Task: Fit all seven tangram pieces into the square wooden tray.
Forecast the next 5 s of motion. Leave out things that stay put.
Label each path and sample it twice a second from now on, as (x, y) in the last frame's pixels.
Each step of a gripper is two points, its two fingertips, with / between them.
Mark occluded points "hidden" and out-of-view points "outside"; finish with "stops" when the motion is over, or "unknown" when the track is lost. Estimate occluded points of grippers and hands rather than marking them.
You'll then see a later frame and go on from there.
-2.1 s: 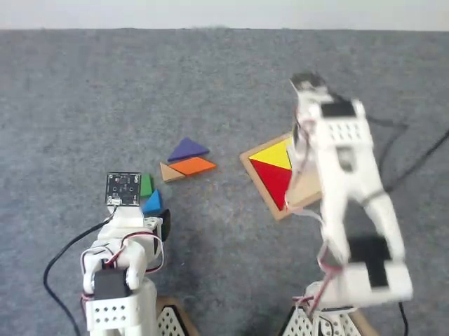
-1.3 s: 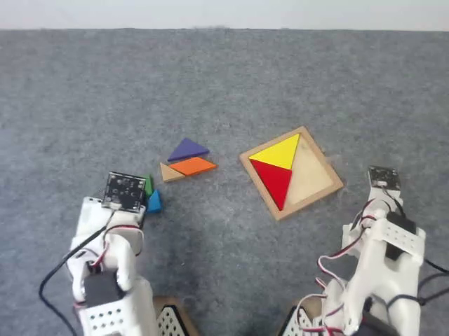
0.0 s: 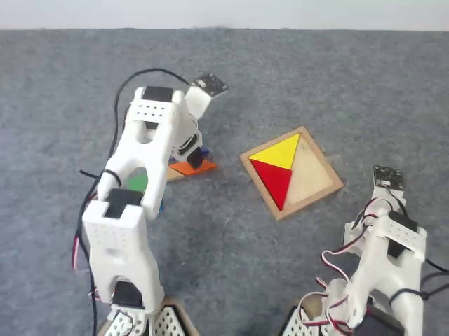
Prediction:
orange parallelogram: (192, 166) (192, 166) (193, 168) (194, 171) (194, 174) (192, 173) (191, 173) (191, 173) (189, 173) (190, 176) (199, 180)
small tan triangle: (170, 174) (170, 174) (169, 176) (167, 181) (166, 184) stops
left gripper: (177, 153)/(196, 167) (178, 157)/(198, 171) (178, 161)/(199, 177) (178, 167)/(200, 185) (179, 171)/(201, 190) (181, 171)/(205, 188) (185, 167)/(210, 182) (182, 160)/(206, 172) (172, 157)/(194, 168) (178, 164)/(199, 174) (186, 171)/(206, 180)

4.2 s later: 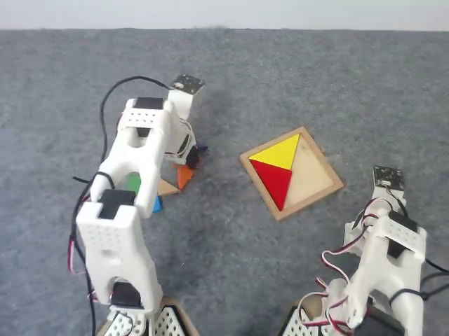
orange parallelogram: (188, 172) (192, 178) (203, 182) (215, 185) (227, 189) (225, 190) (226, 188) (240, 173) (283, 167) (309, 160) (304, 157)
left gripper: (172, 158)/(193, 169) (182, 168)/(203, 177) (189, 172)/(208, 182) (196, 176)/(212, 187) (203, 181)/(216, 192) (211, 183)/(226, 194) (220, 181)/(237, 193) (234, 167)/(251, 177) (277, 163)/(293, 171) (301, 158)/(318, 162) (297, 158)/(314, 155)
right gripper: (355, 239)/(365, 243) (355, 239)/(365, 243) (355, 239)/(365, 243) (355, 239)/(365, 243) (355, 239)/(365, 243) (355, 239)/(365, 243) (355, 239)/(365, 243) (355, 239)/(365, 243) (366, 243)/(376, 247) (381, 250)/(390, 255) (380, 249)/(389, 255)

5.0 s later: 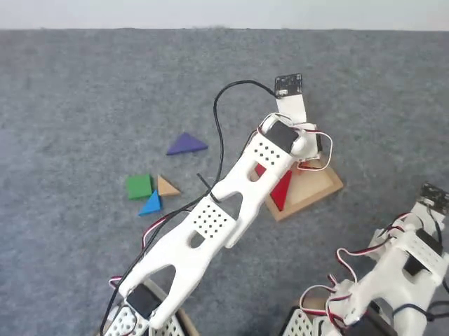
orange parallelogram: (304, 157) (306, 157) (306, 157) (305, 157) (306, 159) (307, 159) (305, 158) (286, 165) (277, 167) stops
square wooden tray: (291, 173) (291, 173) (291, 173) (292, 173) (292, 174) (292, 174) (290, 174) (268, 165) (259, 165) stops
large red triangle: (274, 181) (274, 181) (274, 181) (275, 181) (276, 181) hidden hidden (248, 160) (240, 156) stops
large yellow triangle: hidden (280, 153) (280, 153) (280, 153) (280, 154) (281, 154) (279, 153) (272, 144) (267, 144) (267, 144) hidden
left gripper: (297, 158)/(314, 155) (295, 155)/(316, 152) (237, 124)/(261, 124) (237, 169)/(257, 175) (263, 182)/(281, 191) (274, 191)/(288, 203) (265, 192)/(278, 203) (223, 182)/(241, 187) (225, 170)/(243, 176) (245, 178)/(260, 187) (260, 172)/(274, 181)

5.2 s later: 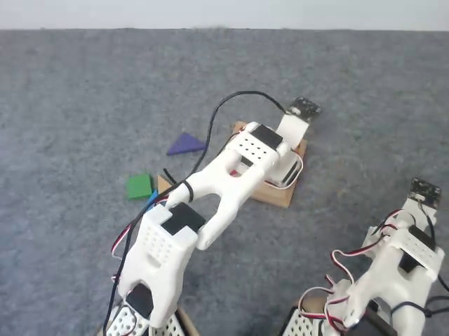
small tan triangle: (166, 188) (166, 188) hidden hidden hidden (166, 184) (166, 183) (167, 175) (165, 174) (165, 170) (166, 167)
green square: (140, 186) (140, 186) hidden hidden hidden (139, 186) (137, 185) (135, 185) (127, 187) stops
left gripper: (267, 170)/(279, 179) (242, 146)/(256, 153) (203, 150)/(220, 155) (171, 178)/(192, 183) (153, 193)/(178, 196) (153, 188)/(185, 182) (156, 192)/(186, 191) (158, 185)/(178, 190) (146, 188)/(172, 190) (152, 179)/(184, 178) (155, 171)/(187, 166)

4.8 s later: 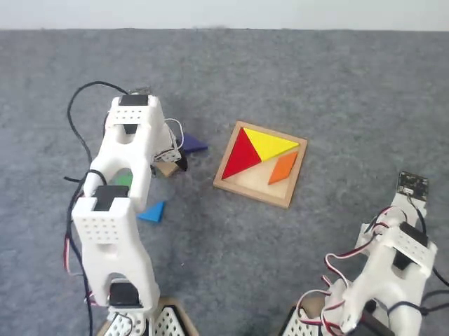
small tan triangle: (166, 168) (168, 167) (178, 169) (182, 172) (183, 174) (184, 176) (185, 179) (188, 180) (191, 182) (195, 183) (218, 177)
left gripper: (153, 174)/(185, 170) (158, 167)/(189, 161) (168, 168)/(193, 171) (171, 171)/(194, 176) (171, 173)/(194, 177) (171, 176)/(194, 178) (176, 175)/(201, 177) (180, 176)/(201, 184) (184, 178)/(202, 188) (188, 180)/(203, 189) (212, 174)/(225, 183)

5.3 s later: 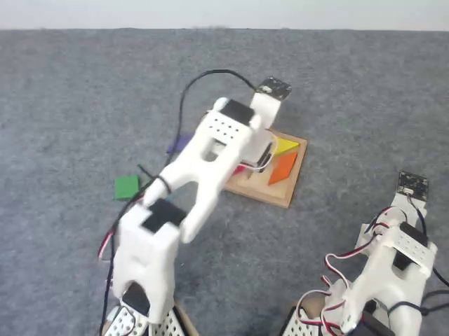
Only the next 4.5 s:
small tan triangle: (250, 167) (263, 164) (268, 167) stops
green square: (127, 187) (127, 187) (127, 187) (127, 187) (127, 187) (127, 186) (125, 185) (131, 183) (142, 182) (153, 181)
left gripper: (245, 163)/(257, 171) (257, 160)/(271, 167) (262, 160)/(277, 167) (214, 153)/(232, 159) (122, 177)/(147, 178) (94, 197)/(123, 194) (106, 193)/(134, 191) (115, 189)/(142, 189) (123, 185)/(147, 187) (130, 181)/(152, 185)

